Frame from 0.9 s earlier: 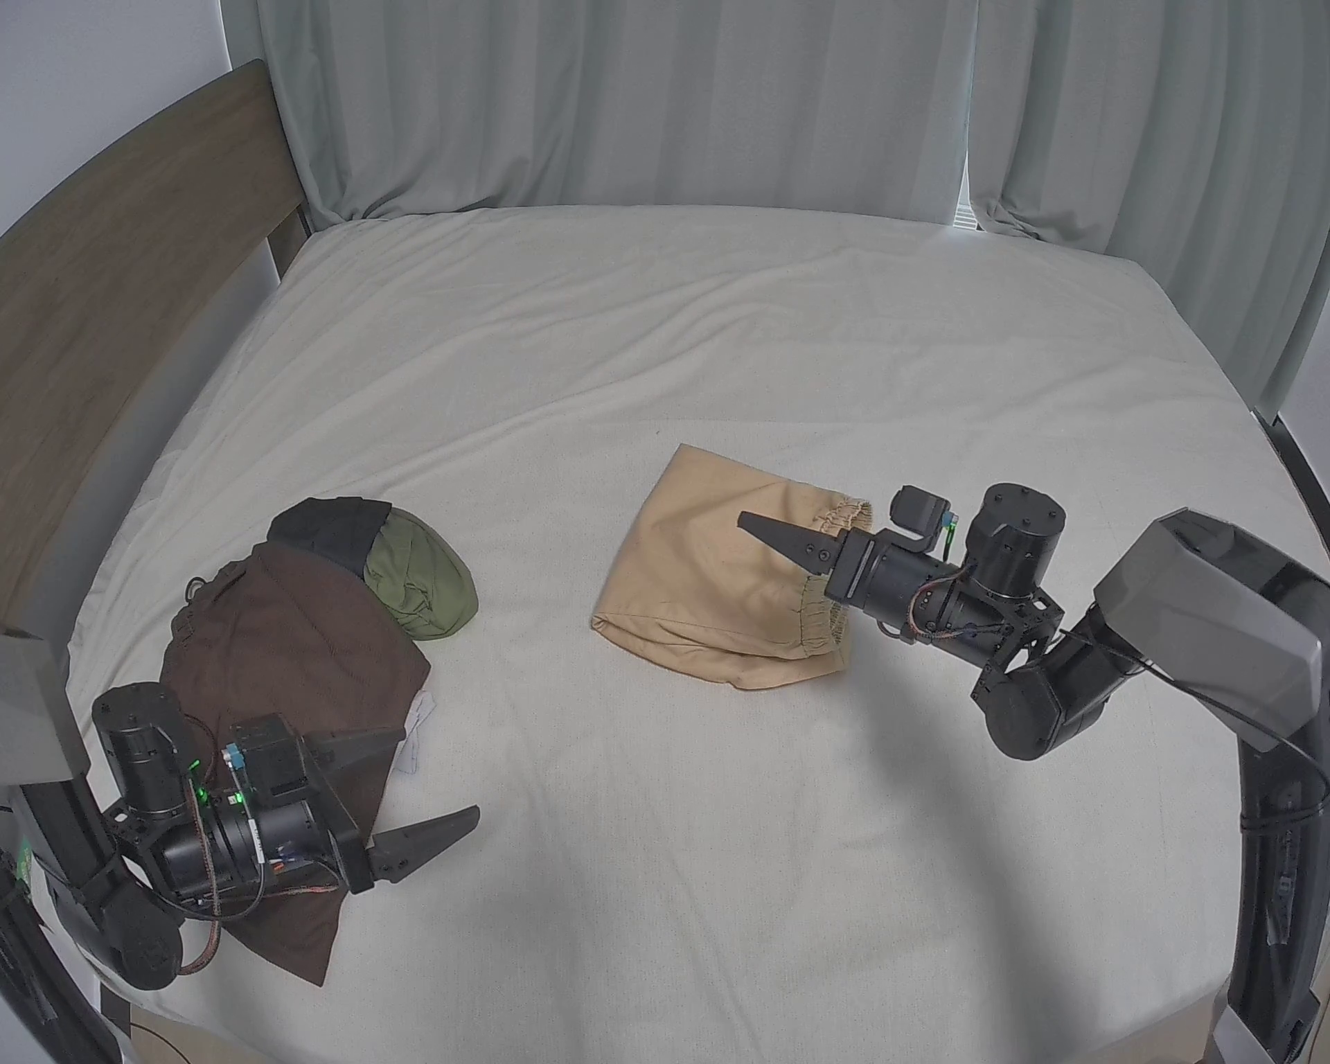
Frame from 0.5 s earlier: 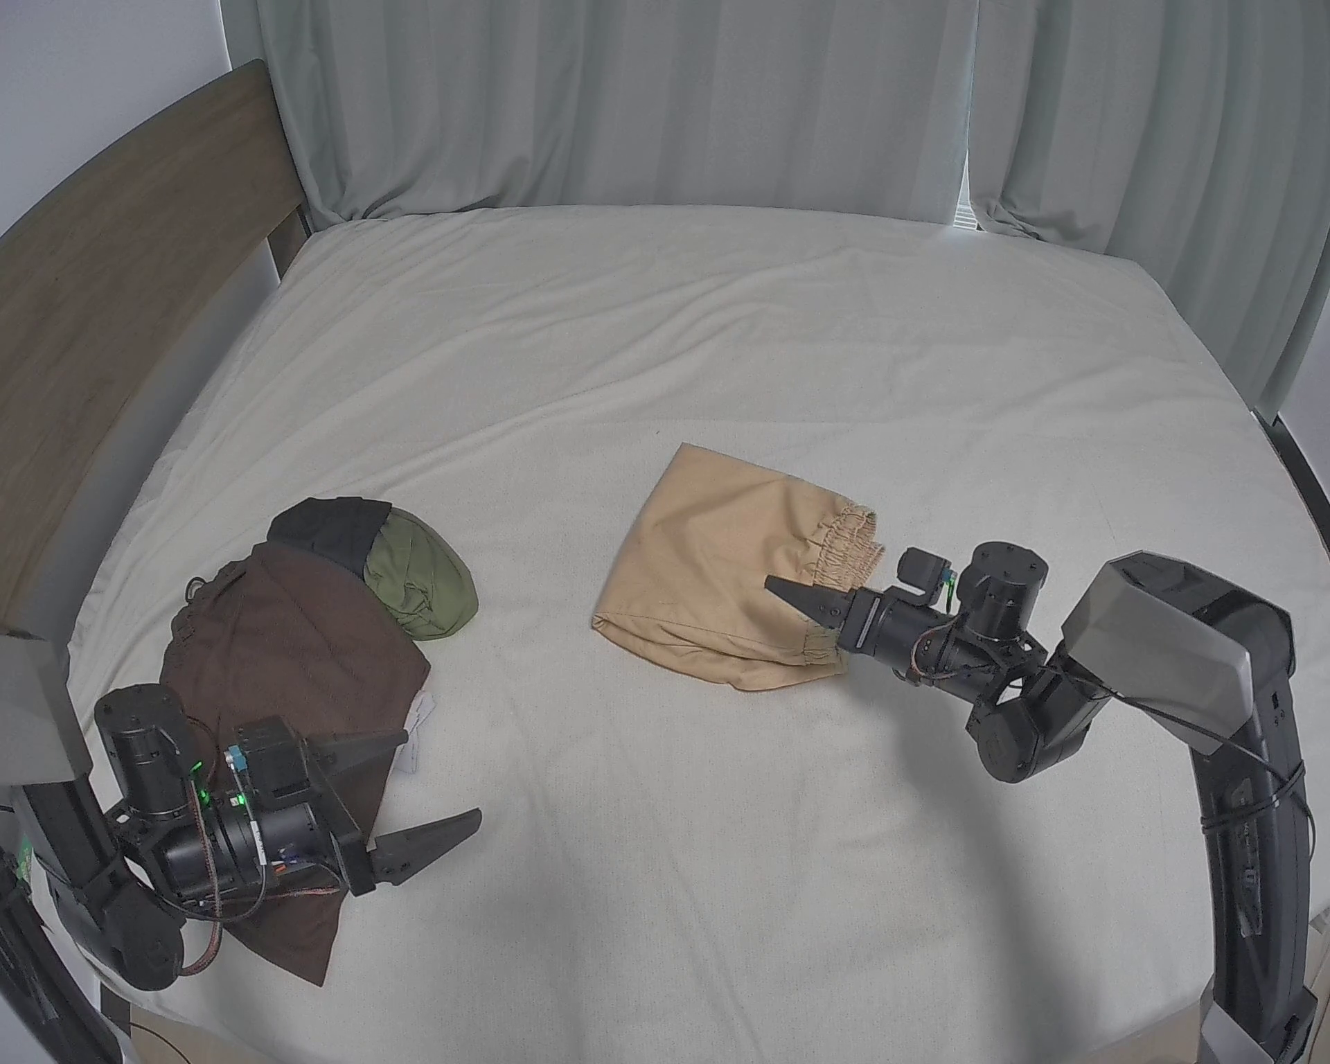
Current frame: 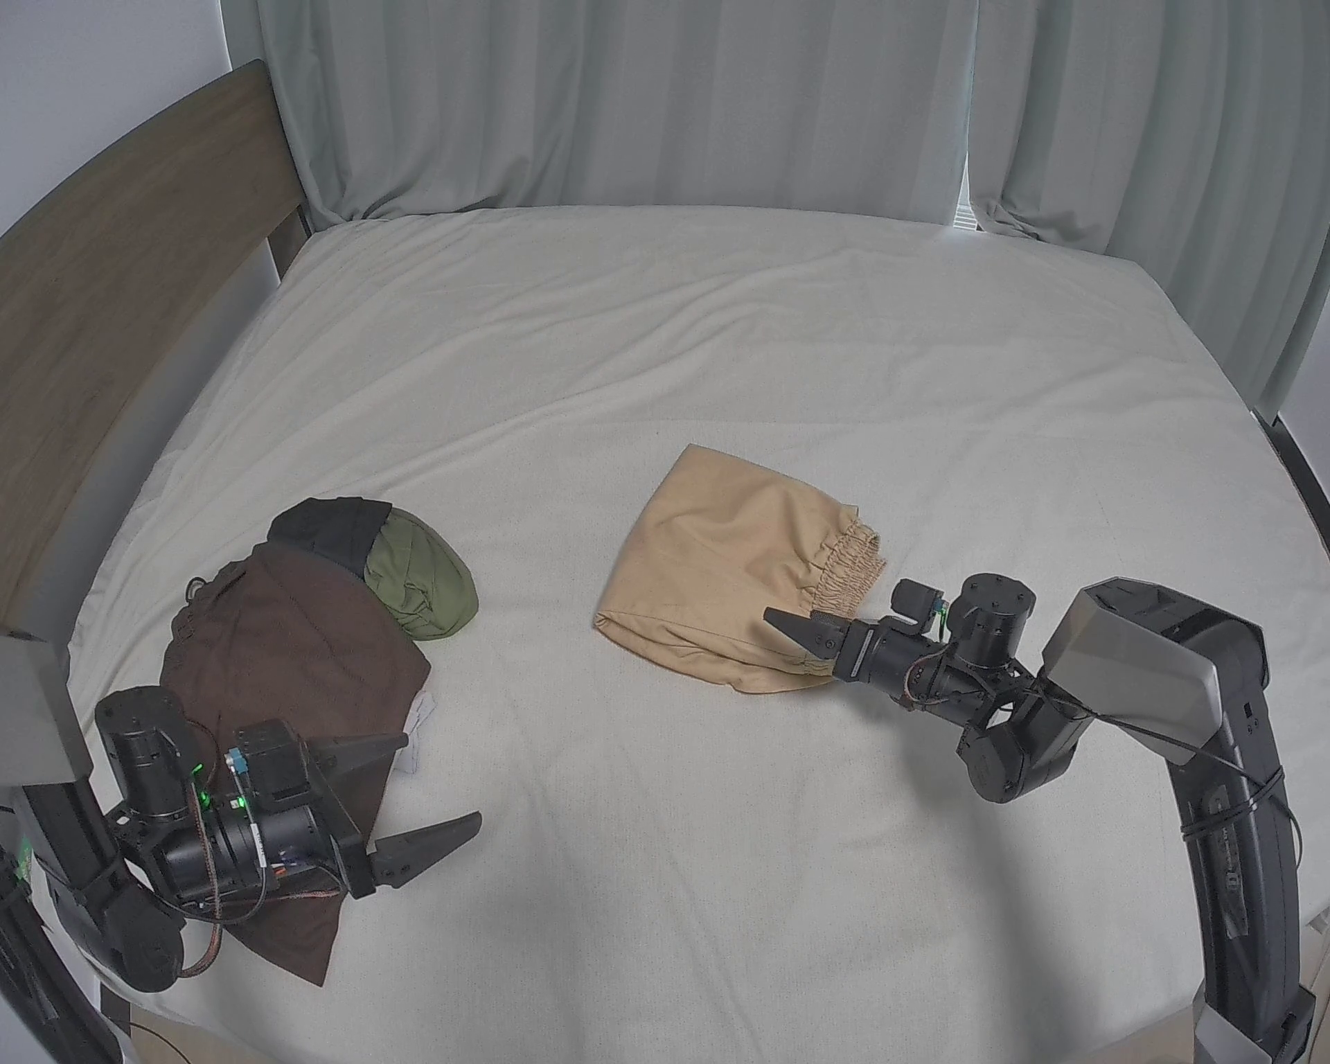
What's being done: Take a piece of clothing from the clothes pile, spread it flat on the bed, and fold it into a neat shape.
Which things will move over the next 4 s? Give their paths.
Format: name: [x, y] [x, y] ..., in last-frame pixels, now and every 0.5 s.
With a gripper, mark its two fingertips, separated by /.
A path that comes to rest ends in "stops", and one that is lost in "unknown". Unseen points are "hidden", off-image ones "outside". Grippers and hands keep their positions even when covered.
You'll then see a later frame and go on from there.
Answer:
robot's left gripper: [407, 742]/[476, 821] [413, 742]/[482, 823] [471, 780]/[538, 889] [492, 785]/[557, 947] [342, 761]/[425, 960] [206, 838]/[296, 1025] [114, 891]/[216, 1039] [102, 901]/[209, 1012] [54, 888]/[148, 939]
robot's right gripper: [770, 614]/[815, 617] [784, 572]/[830, 573] [863, 664]/[928, 614] [1030, 666]/[1099, 590] [1219, 689]/[1281, 588] [1249, 869]/[1323, 754] [1260, 883]/outside [1253, 891]/[1322, 843] [1251, 892]/[1321, 843]

